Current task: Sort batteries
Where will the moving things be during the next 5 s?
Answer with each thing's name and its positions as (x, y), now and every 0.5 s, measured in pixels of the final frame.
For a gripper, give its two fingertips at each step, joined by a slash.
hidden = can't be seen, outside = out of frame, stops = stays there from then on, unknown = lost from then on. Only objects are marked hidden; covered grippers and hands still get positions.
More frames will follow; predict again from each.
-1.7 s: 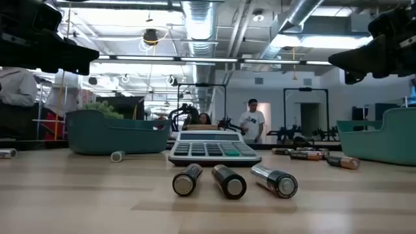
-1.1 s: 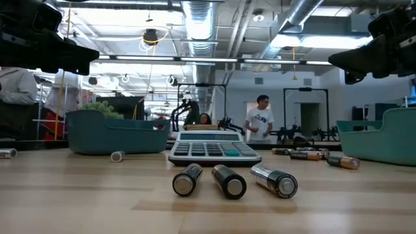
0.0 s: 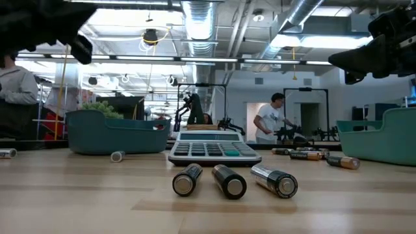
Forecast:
silver and black battery: (5, 153) (5, 153) (5, 153) (5, 153) (5, 153) (5, 153) (5, 153) (10, 148) (35, 122) (112, 68) (121, 93)
robot's left gripper: (93, 3)/(93, 3) outside (135, 10)/(135, 10) (51, 87)/(38, 75) (5, 132)/outside outside outside outside (42, 117)/(39, 116) (116, 71)/(116, 70) (121, 94)/(122, 94)
robot's right gripper: (332, 61)/(330, 63) (331, 62)/(329, 64) (329, 40)/(327, 43) (325, 43)/(323, 45) (323, 45)/(321, 47) (321, 48)/(320, 50) stops

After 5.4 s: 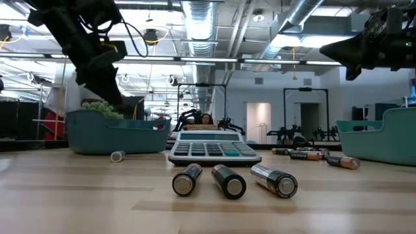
copper and black battery: (343, 162) (343, 162) (343, 162) (343, 162) (343, 162) (343, 162) (343, 162) (344, 161) (331, 126) (313, 79) (296, 31)
robot's left gripper: (117, 104)/(121, 104) (123, 95)/(123, 92) (120, 76)/(115, 69) (146, 66)/(142, 62) (153, 58)/(150, 55) (149, 55)/(143, 53) (149, 47)/(143, 45) (156, 43)/(151, 41) (157, 51)/(152, 51) stops
robot's right gripper: (321, 48)/(320, 51) (321, 47)/(320, 49) (322, 42)/(321, 45) (323, 17)/(321, 21) (287, 50)/(285, 54) (319, 101)/(318, 110) (338, 149)/(343, 149) (343, 178)/(349, 173) (343, 176)/(344, 175) (322, 153)/(323, 152) (278, 38)/(278, 39)

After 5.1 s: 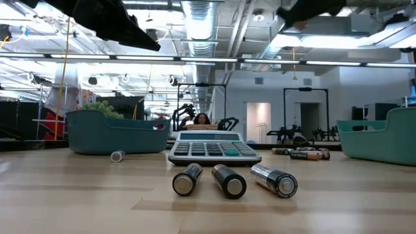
copper and black battery: (291, 19) (358, 67) hidden hidden hidden hidden hidden hidden hidden hidden hidden
silver and black battery: (118, 156) (118, 156) (118, 156) (118, 156) (118, 156) (118, 156) (118, 156) (118, 156) (120, 156) (124, 153) (123, 137)
robot's left gripper: (160, 48)/(156, 47) (161, 57)/(158, 57) (161, 59)/(157, 58) (160, 59)/(158, 58) (161, 59)/(158, 58) (161, 56)/(159, 55) (156, 35)/(152, 32) (137, 28)/(133, 25) stops
robot's right gripper: (289, 19)/(289, 20) (352, 68)/(353, 68) (384, 96)/(389, 95) (370, 96)/(382, 94) (274, 63)/(281, 71) (220, 76)/(229, 85) (162, 69)/(173, 77) (118, 106)/(134, 110) (112, 150)/(131, 149) (129, 157)/(138, 156) (134, 156)/(135, 156)

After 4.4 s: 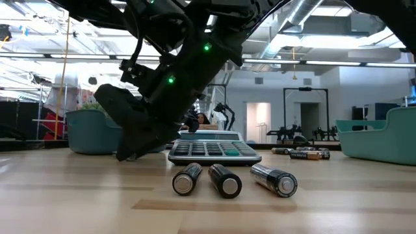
silver and black battery: (124, 156) (123, 140) (122, 124) (122, 108) (131, 107) hidden hidden hidden hidden hidden hidden
copper and black battery: (306, 155) (306, 155) (306, 155) (306, 155) (306, 155) (306, 155) (306, 155) (306, 155) (306, 155) (302, 155) (295, 155)
robot's left gripper: (137, 28)/(133, 25) (137, 28)/(133, 25) (137, 28)/(133, 24) (130, 12)/(129, 8) (123, 8)/(123, 4) (122, 12)/(122, 8) (142, 37)/(144, 35) (216, 72)/(219, 69) (285, 110)/(287, 109) (301, 148)/(304, 149) (293, 159)/(296, 162)
robot's right gripper: (125, 157)/(139, 156) (134, 156)/(136, 156) (130, 135)/(131, 135) (125, 105)/(126, 105) (132, 106)/(141, 106) (138, 99)/(150, 99) (214, 76)/(223, 77) (268, 49)/(274, 54) (287, 32)/(291, 38) (290, 25)/(293, 32) (290, 25)/(293, 32)

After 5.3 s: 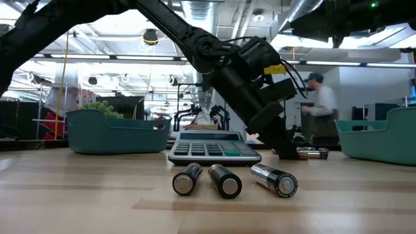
copper and black battery: (294, 155) (310, 136) (327, 116) (343, 97) (368, 114) hidden hidden hidden hidden hidden hidden
robot's left gripper: (289, 162)/(292, 164) (289, 163)/(290, 163) (328, 113)/(329, 112) (345, 100)/(347, 99) (373, 111)/(376, 110) (360, 105)/(373, 98) (329, 69)/(332, 67) (234, 52)/(234, 51) (166, 47)/(167, 44) (147, 46)/(148, 43) (147, 49)/(147, 46)
robot's right gripper: (290, 26)/(292, 33) (293, 5)/(294, 15) outside outside outside outside outside (296, 22)/(299, 29) (272, 70)/(278, 74) (232, 104)/(239, 105) (217, 137)/(223, 137)

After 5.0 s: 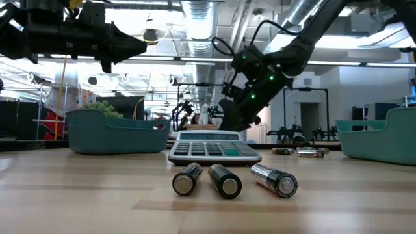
robot's left gripper: (147, 49)/(147, 46) (147, 49)/(147, 46) (147, 51)/(147, 47) (147, 52)/(147, 49) (147, 52)/(147, 49) (147, 58)/(147, 55) (145, 64)/(147, 62) (144, 64)/(146, 62) (150, 59)/(152, 57) (153, 52)/(154, 50) (153, 54)/(154, 53)
robot's right gripper: (217, 137)/(223, 137) (212, 148)/(219, 148) (211, 136)/(216, 135) (204, 112)/(206, 109) (216, 115)/(218, 113) (214, 114)/(215, 113) (249, 129)/(256, 130) (231, 121)/(239, 122) (280, 124)/(292, 124) (295, 141)/(309, 138) (302, 146)/(316, 142)

